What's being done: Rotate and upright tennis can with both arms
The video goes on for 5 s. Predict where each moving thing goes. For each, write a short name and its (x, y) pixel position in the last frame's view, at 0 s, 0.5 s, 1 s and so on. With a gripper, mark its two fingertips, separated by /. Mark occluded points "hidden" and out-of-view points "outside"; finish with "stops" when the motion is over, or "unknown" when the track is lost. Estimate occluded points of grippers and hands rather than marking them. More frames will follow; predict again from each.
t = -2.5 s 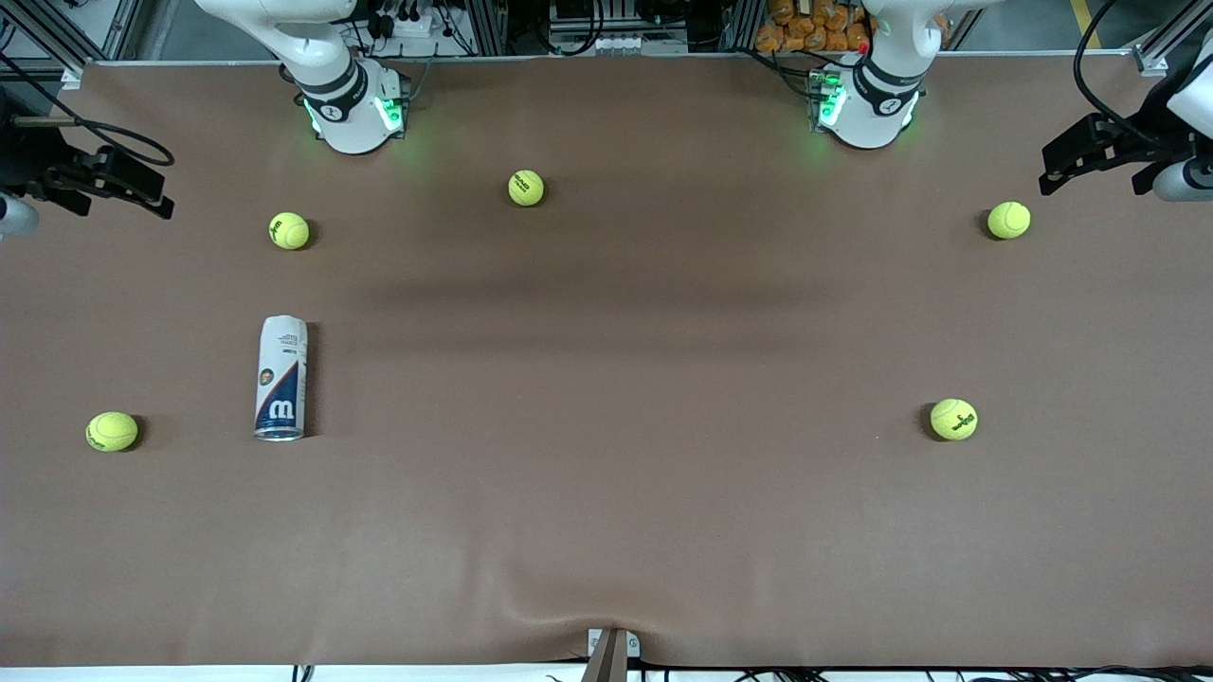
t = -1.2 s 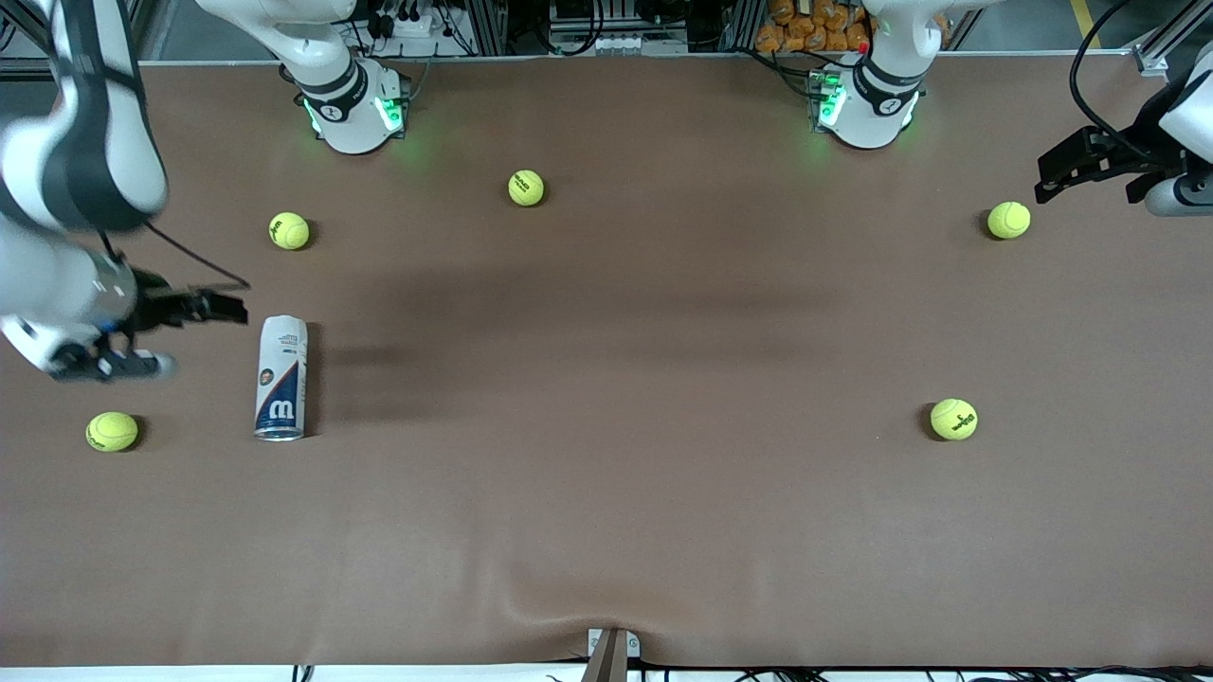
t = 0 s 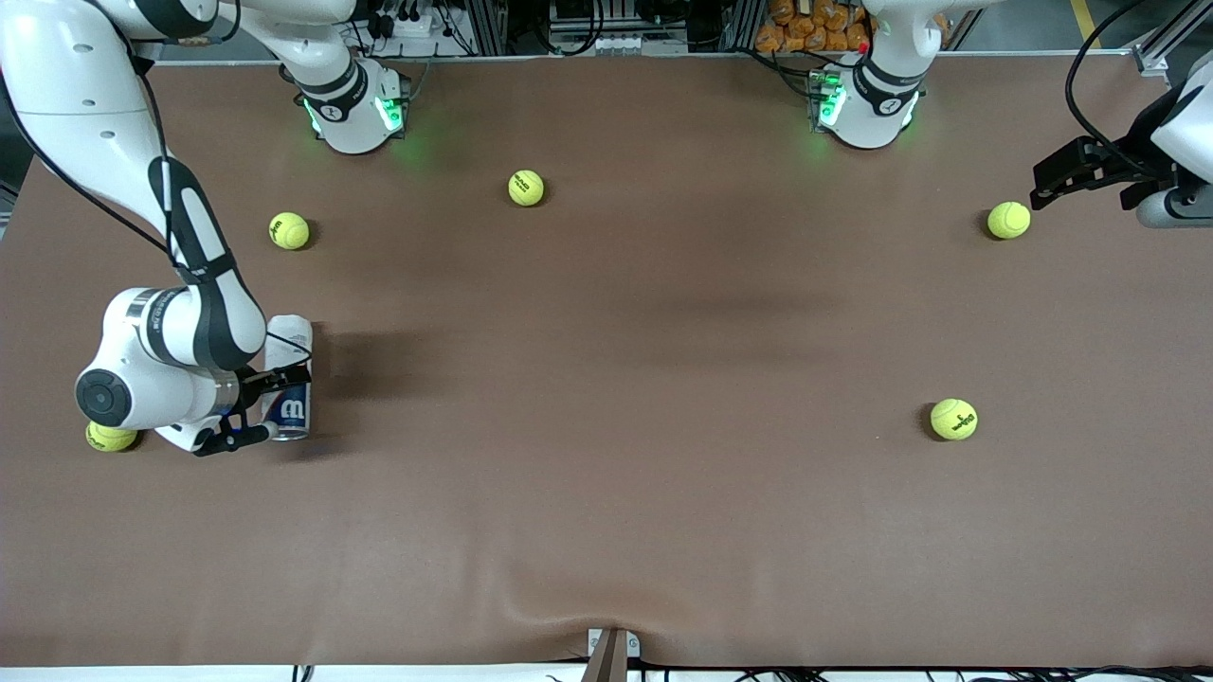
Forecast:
white and blue tennis can: (286, 377) (283, 377) (272, 382) (314, 387) (445, 376) (543, 375) (579, 390) (592, 397) (597, 403) stops
robot's left gripper: (1036, 204)/(1119, 203) (1036, 204)/(1119, 203) (1035, 205)/(1118, 203) (1032, 209)/(1114, 208) (1030, 211)/(1112, 210) (1028, 214)/(1110, 213) (995, 238)/(1068, 240) (936, 271)/(994, 275) (890, 331)/(933, 330) (807, 380)/(841, 372) (713, 416)/(737, 398)
robot's right gripper: (257, 388)/(302, 375) (261, 383)/(304, 371) (263, 386)/(291, 376) (250, 413)/(276, 395) (391, 400)/(411, 367) (550, 392)/(553, 360) (581, 410)/(581, 381) (592, 422)/(594, 390) (596, 427)/(599, 382) (584, 419)/(595, 371) (543, 425)/(569, 376)

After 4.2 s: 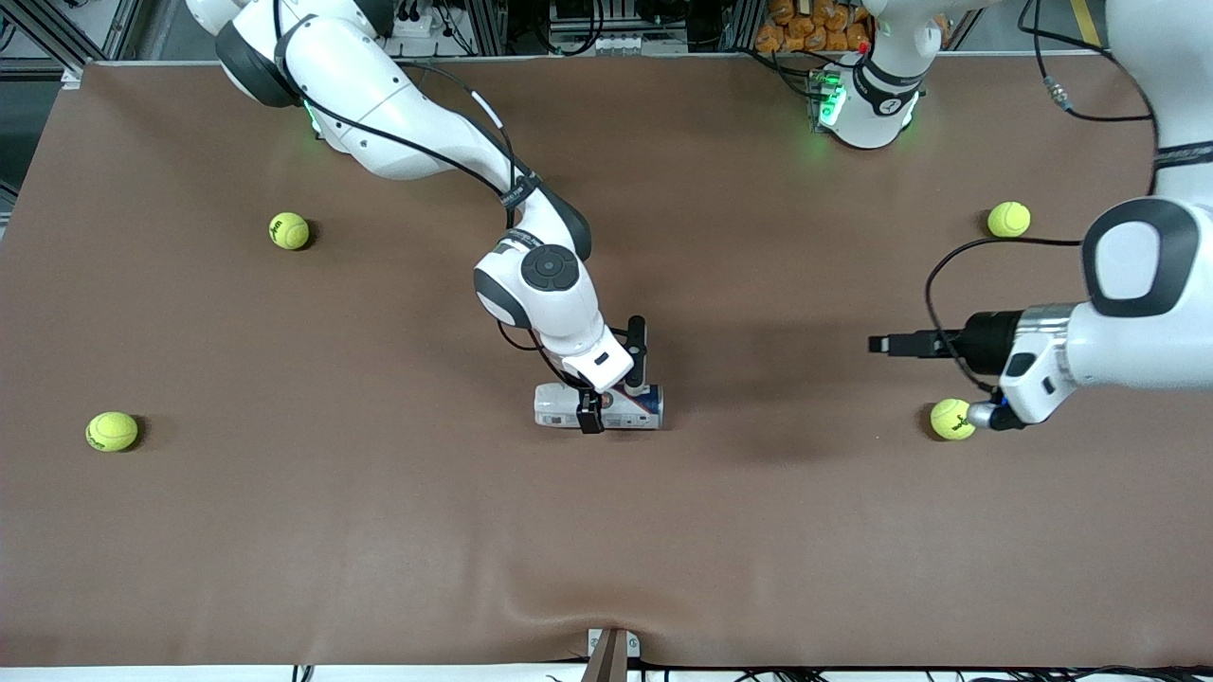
white and blue tennis can: (597, 405) (597, 409) (597, 411) (597, 411) (597, 411) (599, 408) (602, 400) (604, 388) (602, 366) (605, 357) (606, 353)
robot's left gripper: (869, 346)/(909, 343) (768, 396)/(799, 385) (693, 418)/(714, 399) (673, 417)/(686, 402) (659, 421)/(669, 407) (641, 421)/(647, 411) (631, 419)/(631, 418) (614, 393)/(615, 392) (589, 361)/(591, 361) (590, 345)/(593, 345) (582, 342)/(601, 343)
robot's right gripper: (597, 429)/(600, 383) (582, 413)/(599, 365) (493, 440)/(527, 392) (360, 446)/(416, 409) (189, 408)/(257, 385) (92, 322)/(166, 308) (56, 269)/(130, 269) (36, 247)/(111, 251) (23, 240)/(101, 245) (34, 232)/(111, 237) (27, 232)/(107, 237)

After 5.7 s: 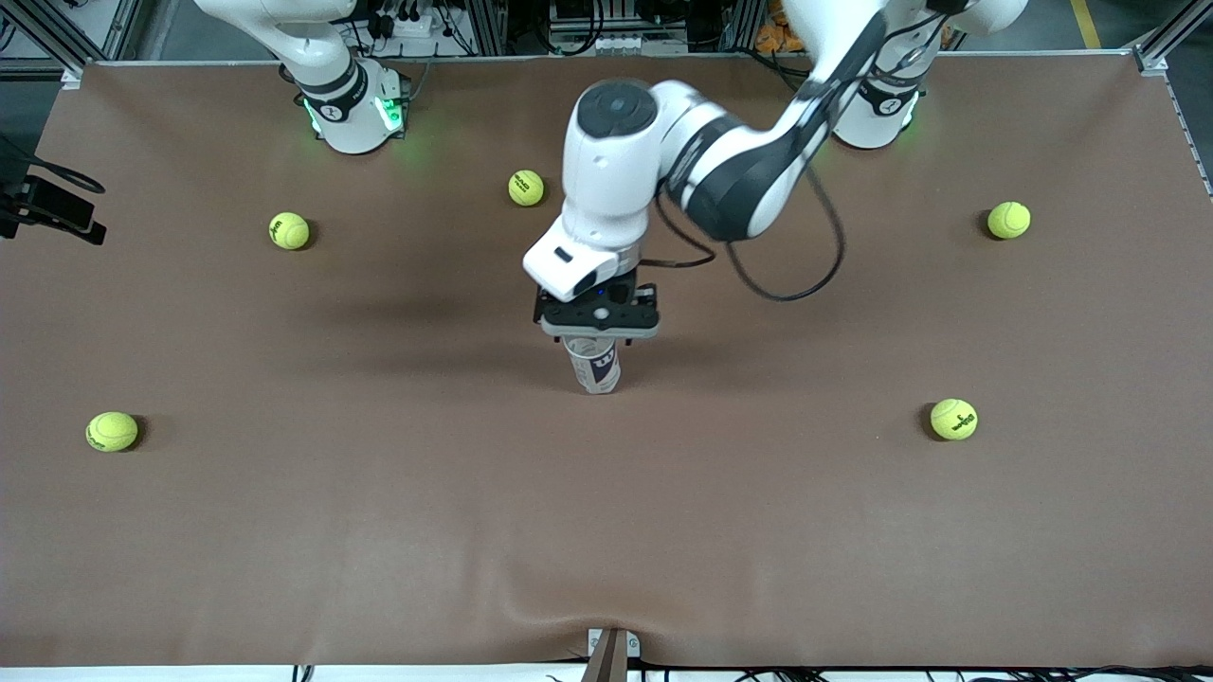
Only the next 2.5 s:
robot's left gripper: (558, 337)/(623, 339) (710, 330)/(786, 315) (897, 274)/(984, 261) (959, 253)/(1038, 244) (969, 244)/(1046, 235) (1004, 237)/(1084, 229)

